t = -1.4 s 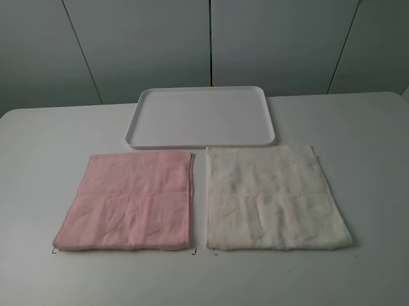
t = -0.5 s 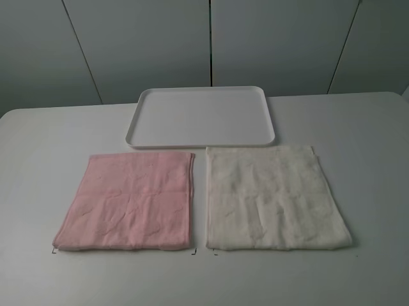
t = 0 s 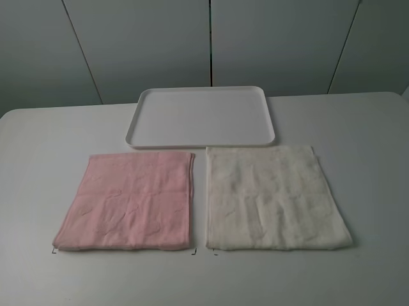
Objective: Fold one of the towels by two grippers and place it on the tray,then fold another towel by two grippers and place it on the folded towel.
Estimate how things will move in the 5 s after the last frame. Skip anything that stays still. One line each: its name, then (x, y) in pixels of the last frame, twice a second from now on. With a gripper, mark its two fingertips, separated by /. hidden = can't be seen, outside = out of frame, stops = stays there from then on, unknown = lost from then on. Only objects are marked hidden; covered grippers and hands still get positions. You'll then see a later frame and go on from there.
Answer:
left gripper: outside outside outside outside (31, 166)/(25, 129) (42, 191)/(43, 153) (50, 232)/(60, 192) (49, 253)/(61, 214) (51, 261)/(64, 223) stops
right gripper: outside outside outside outside (320, 157)/(312, 145) (286, 168)/(284, 151) (244, 196)/(249, 170) (218, 236)/(222, 204) (201, 258)/(203, 223) (194, 265)/(196, 229) (188, 271)/(191, 233)

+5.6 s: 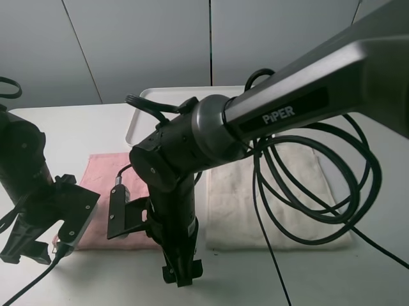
pink towel: (132, 201) (132, 203) (133, 203) (134, 204) (133, 200) (132, 190) (133, 179) (133, 170) (134, 170) stops
left gripper: (50, 263)/(65, 226) (50, 263)/(65, 226) (54, 257)/(65, 230) (65, 238)/(68, 234) (66, 226)/(68, 222) (66, 210)/(68, 207) (68, 188)/(68, 184) (71, 166)/(67, 163) (74, 166)/(60, 162) (77, 166)/(53, 162) (80, 167)/(47, 163)
right gripper: (182, 278)/(185, 238) (181, 261)/(183, 244) (181, 252)/(181, 247) (179, 248)/(180, 244) (177, 232)/(178, 229) (176, 207)/(177, 203) (175, 182)/(177, 179) (173, 160)/(178, 157) (171, 164)/(189, 154) (168, 167)/(199, 151) (166, 170)/(208, 149)

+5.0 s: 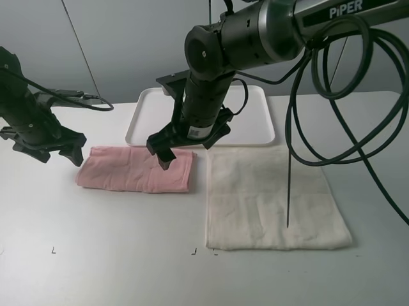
pink towel: (137, 170) (137, 170) (137, 170) (137, 170) (137, 170) (136, 170) (136, 170) (134, 169) (124, 167) (115, 165) (109, 166)
left gripper: (79, 166)/(46, 162) (85, 177)/(53, 175) stops
right gripper: (166, 170)/(208, 149) (166, 171)/(208, 150) (168, 166)/(210, 147) (162, 161)/(204, 150) (164, 178)/(206, 170) (168, 177)/(196, 170) (172, 177)/(187, 171) (170, 174)/(175, 171) (145, 166)/(150, 164) (120, 157)/(126, 157) (107, 158)/(113, 159)

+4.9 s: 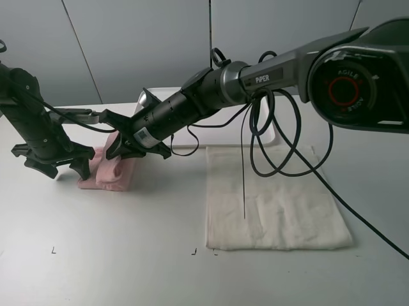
pink towel: (110, 166) (106, 166) (103, 166) (100, 165) (98, 164) (96, 164) (96, 164) (90, 159) (126, 127) (176, 106) (190, 109)
left gripper: (86, 179)/(54, 178) (84, 166)/(51, 165) (82, 153)/(49, 152) (81, 142)/(48, 140) (80, 130)/(46, 128) (80, 126)/(46, 124) (80, 126)/(46, 124) (80, 126)/(46, 124) (81, 126)/(47, 125) stops
right gripper: (107, 158)/(113, 159) (104, 158)/(110, 159) (102, 156)/(111, 158) (102, 151)/(118, 157) (102, 146)/(124, 155) (103, 150)/(129, 161) (103, 161)/(126, 170) (101, 158)/(111, 162) (137, 124)/(142, 127) (186, 103)/(191, 107) (198, 93)/(225, 103)

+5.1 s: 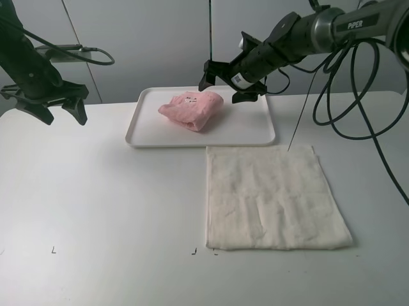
left gripper: (84, 125)/(50, 124) (97, 127)/(67, 126) (144, 151)/(128, 142) (182, 181)/(178, 163) (198, 225)/(196, 198) (214, 268)/(214, 231) (215, 270)/(215, 234) stops
right gripper: (199, 90)/(233, 102) (253, 72)/(290, 75) (306, 138)/(316, 134) (347, 192)/(336, 178) (358, 216)/(341, 181) (369, 240)/(346, 185) (368, 246)/(339, 191) (365, 275)/(339, 219) (363, 283)/(339, 228) (355, 278)/(336, 231) (338, 250)/(333, 242)

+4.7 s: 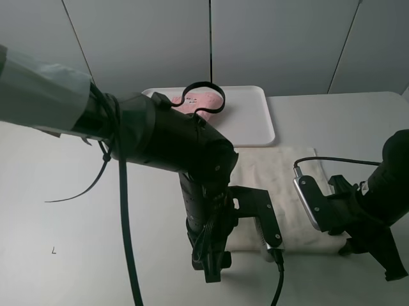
cream towel: (272, 201) (273, 202) (273, 203) (274, 203) (276, 204) (276, 200) (277, 194) (276, 184) (275, 174) (271, 171) (269, 174)
left gripper: (216, 270)/(215, 235) (218, 267)/(217, 233) (218, 267)/(217, 233) (217, 258)/(217, 242) (222, 247)/(222, 242) (228, 231)/(227, 228) (232, 214)/(231, 210) (237, 187)/(236, 184) (235, 164)/(232, 161) (226, 154)/(223, 151) (230, 156)/(210, 145)
right gripper: (339, 253)/(334, 242) (336, 248)/(333, 242) (336, 246)/(333, 242) (336, 246)/(333, 242) (336, 246)/(333, 241) (333, 237)/(332, 233) (330, 226)/(330, 222) (326, 201)/(327, 197) (323, 173)/(324, 168) (314, 162)/(316, 158) (303, 162)/(313, 152)

